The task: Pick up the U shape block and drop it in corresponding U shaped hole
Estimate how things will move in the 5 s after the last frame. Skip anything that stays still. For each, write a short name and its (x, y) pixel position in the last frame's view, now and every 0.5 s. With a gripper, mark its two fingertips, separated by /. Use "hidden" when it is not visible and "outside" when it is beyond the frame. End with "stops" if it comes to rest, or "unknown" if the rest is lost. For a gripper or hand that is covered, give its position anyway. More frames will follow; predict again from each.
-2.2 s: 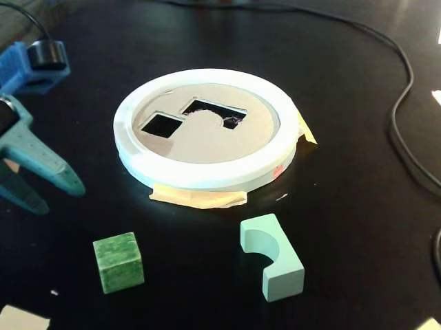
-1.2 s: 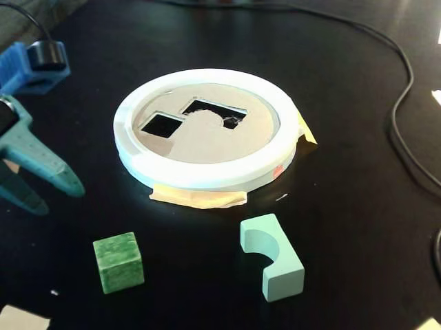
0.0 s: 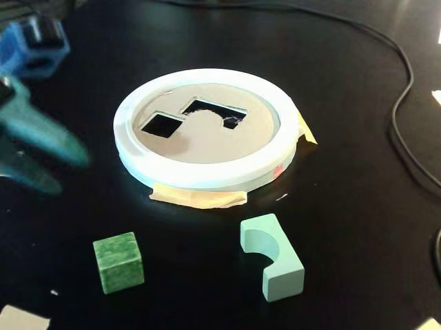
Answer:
mint green U-shaped block: (273, 257) (273, 257) (273, 257) (267, 260) (253, 267) (245, 271) (245, 271) (245, 271) (246, 272) (251, 274) (257, 267)
gripper: (74, 195)/(95, 173) (98, 103)/(113, 69) (247, 130)/(253, 154) (301, 155)/(288, 194) (317, 220)/(301, 259) (348, 188)/(334, 229) (283, 224)/(264, 261) (248, 230)/(226, 266) (279, 241)/(258, 279) (271, 265)/(252, 298) (270, 261)/(270, 261)

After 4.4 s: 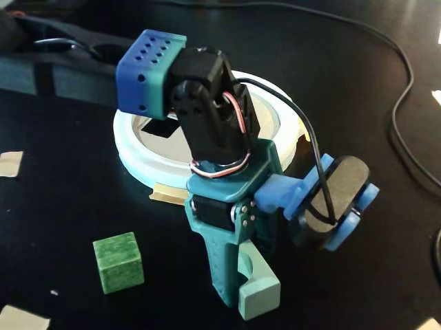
mint green U-shaped block: (249, 275) (256, 268) (275, 230) (242, 79) (207, 36) (201, 72) (199, 99) (206, 102) (212, 104) stops
gripper: (272, 264)/(249, 303) (270, 261)/(270, 261) (285, 236)/(285, 236) (256, 59)/(256, 59) (206, 16)/(206, 16) (201, 73)/(201, 73) (199, 98)/(199, 98) (211, 101)/(211, 101) (209, 94)/(205, 112) (214, 46)/(213, 69) (193, 24)/(219, 34)

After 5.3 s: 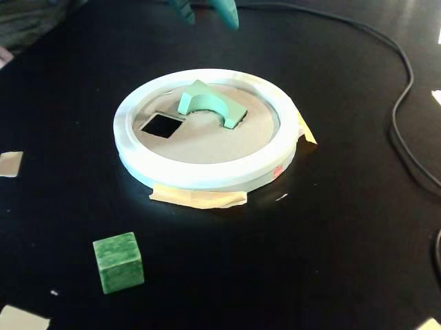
gripper: (192, 24)/(225, 28) (191, 25)/(226, 26) (190, 37)/(225, 40) (196, 44)/(233, 43) (138, 61)/(175, 63) (174, 76)/(206, 69) (185, 68)/(215, 59) (197, 83)/(226, 74) (206, 103)/(235, 97) (209, 108)/(238, 103) (202, 98)/(231, 92)

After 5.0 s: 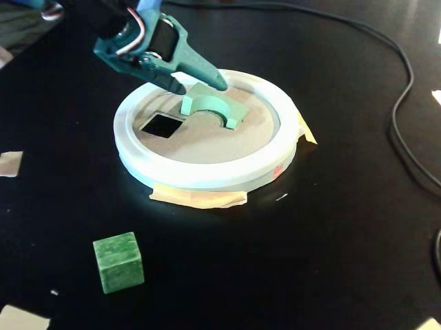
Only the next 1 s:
gripper: (202, 98)/(231, 92) (159, 82)/(190, 76) (38, 132)/(71, 120)

